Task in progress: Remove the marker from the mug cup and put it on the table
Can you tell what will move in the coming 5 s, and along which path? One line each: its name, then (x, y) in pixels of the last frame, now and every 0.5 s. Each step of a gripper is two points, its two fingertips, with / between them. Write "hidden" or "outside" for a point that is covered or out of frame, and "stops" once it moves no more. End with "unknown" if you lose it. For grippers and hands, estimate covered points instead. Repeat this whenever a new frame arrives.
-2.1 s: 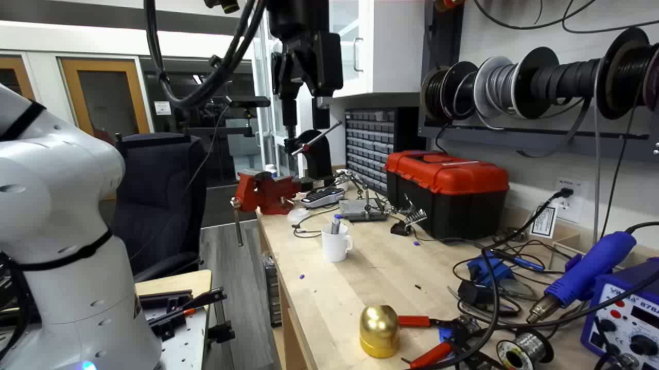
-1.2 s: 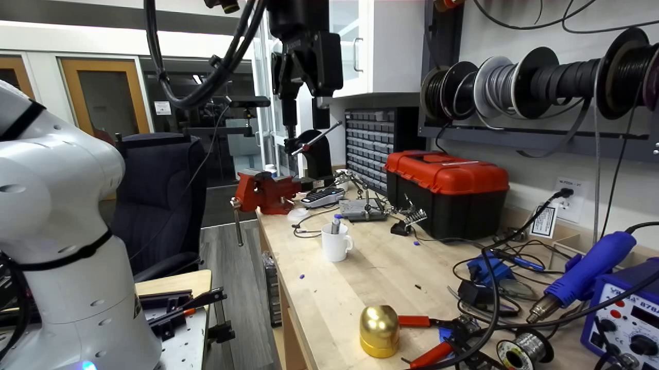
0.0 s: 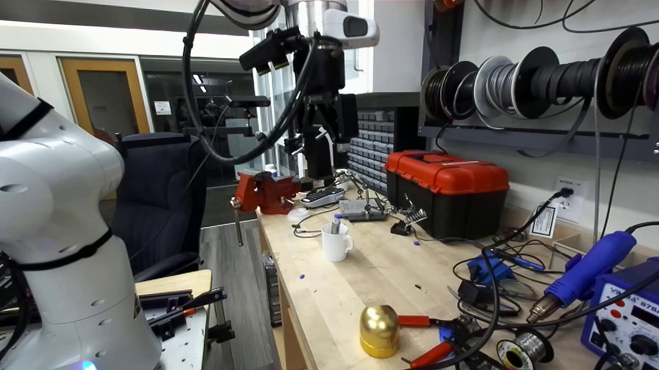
gripper: (340, 167)/(313, 160) (349, 181)/(323, 172) (358, 199)/(332, 188) (361, 215)/(336, 202) (359, 215)/(335, 202) (351, 215)/(328, 201) (343, 216)/(319, 201) (335, 224)/(311, 209) (336, 227)/(309, 213) (339, 230)/(311, 216) (341, 234)/(317, 222)

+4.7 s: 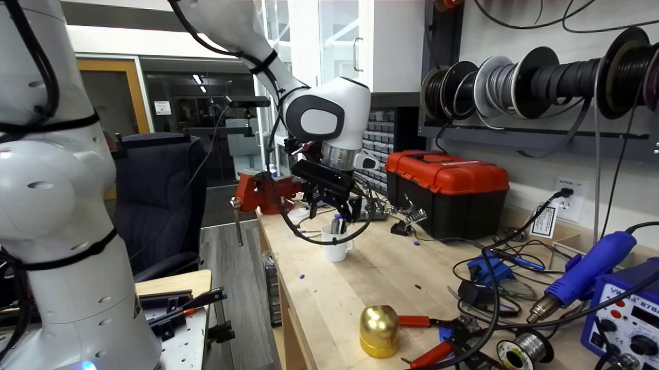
grey marker: (335, 234) (334, 234) (333, 234) (334, 231) (337, 220) (344, 206) (358, 203) (375, 216) (385, 233) (388, 251) (382, 259)
gripper: (342, 232)/(314, 219) (339, 234)/(321, 225) (334, 232)/(327, 228) (336, 229)/(329, 226) (341, 217)/(333, 214) (347, 204)/(339, 202) (362, 196)/(354, 195) (377, 213)/(369, 211) (387, 232)/(379, 230) (389, 250)/(382, 247) (387, 260)/(370, 252)

